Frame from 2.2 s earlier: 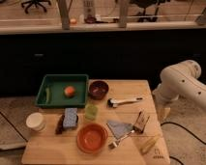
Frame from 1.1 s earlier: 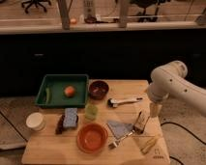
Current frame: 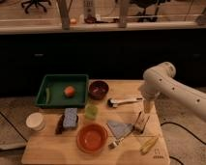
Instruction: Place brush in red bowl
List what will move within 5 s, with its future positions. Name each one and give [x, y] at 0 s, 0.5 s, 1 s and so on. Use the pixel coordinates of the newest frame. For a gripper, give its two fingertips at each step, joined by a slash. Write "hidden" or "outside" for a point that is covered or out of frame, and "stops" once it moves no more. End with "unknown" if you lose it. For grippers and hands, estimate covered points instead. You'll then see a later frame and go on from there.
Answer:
robot's right gripper: [147, 112]/[140, 92] [144, 111]/[138, 91] [143, 111]/[136, 92] [141, 110]/[134, 92] [139, 111]/[132, 93] [137, 110]/[130, 93] [134, 110]/[127, 93] [133, 110]/[126, 94] [132, 111]/[126, 95] [130, 108]/[127, 99] [130, 104]/[129, 103]

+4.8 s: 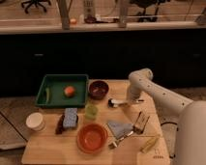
white dish brush with black bristles: [124, 102] [127, 101] [130, 99] [132, 98] [131, 100] [131, 103] [131, 106] [129, 108] [127, 109] [125, 110] [124, 111]
robot's right gripper: [129, 105]/[128, 102] [132, 101]/[131, 100] [135, 99]/[134, 98] [137, 99]/[136, 97] [138, 100]/[137, 99] [137, 103]/[137, 102] [136, 106]/[135, 104] [135, 109]/[133, 105] [134, 113]/[130, 104] [131, 113]/[127, 105] [130, 117]/[124, 104]

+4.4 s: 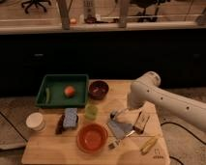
white dish brush with black bristles: [126, 110] [124, 111] [123, 112] [122, 112] [121, 111] [121, 112] [121, 112] [122, 112] [124, 112] [126, 111] [127, 111]
robot's right gripper: [132, 113]/[128, 105] [131, 117]/[124, 104] [130, 119]/[123, 103] [131, 120]/[123, 101] [130, 120]/[123, 102] [130, 121]/[123, 103] [130, 122]/[124, 104] [130, 121]/[125, 105] [129, 116]/[128, 110] [133, 111]/[132, 109] [135, 109]/[135, 107]

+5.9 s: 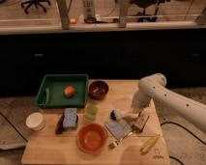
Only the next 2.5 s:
white dish brush with black bristles: [127, 111] [128, 113] [128, 115] [127, 116] [126, 116] [125, 116]
robot's right gripper: [135, 115]/[133, 107] [135, 115]/[133, 110] [135, 115]/[134, 112] [135, 119]/[132, 110] [133, 120]/[131, 110] [133, 125]/[129, 105]

